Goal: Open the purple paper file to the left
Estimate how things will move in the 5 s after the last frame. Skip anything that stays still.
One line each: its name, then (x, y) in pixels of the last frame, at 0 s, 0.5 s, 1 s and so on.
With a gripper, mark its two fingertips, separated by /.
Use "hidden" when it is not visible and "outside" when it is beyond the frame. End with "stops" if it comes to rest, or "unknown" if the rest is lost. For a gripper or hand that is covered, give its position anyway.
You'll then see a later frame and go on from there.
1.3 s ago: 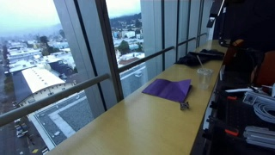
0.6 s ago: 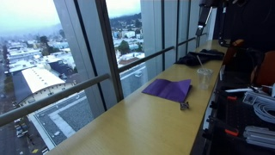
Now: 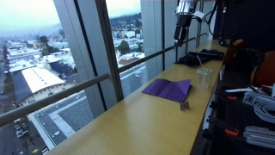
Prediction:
purple paper folder: (168, 90) (168, 90) (168, 90) (168, 90) (168, 90) (168, 90) (167, 89) (164, 82) stops
gripper: (180, 47)/(176, 47) (186, 57)/(181, 58) (185, 63)/(180, 63) (183, 72)/(179, 72) (185, 79)/(180, 79) (186, 84)/(183, 83) (185, 85)/(184, 86) (177, 71)/(177, 71) (175, 58)/(175, 58) (173, 62)/(173, 63) (179, 74)/(179, 74)

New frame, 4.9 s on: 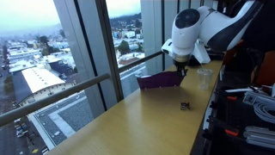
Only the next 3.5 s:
purple paper folder: (163, 81) (163, 82) (163, 83) (164, 84) (166, 86) (167, 88) (166, 91) (165, 93)
gripper: (178, 73)/(178, 73) (183, 79)/(183, 80) (177, 83)/(177, 83) (174, 85)/(174, 86) (172, 88)/(172, 89) (172, 87)/(170, 93) (166, 71)/(158, 84) (166, 60)/(161, 67)

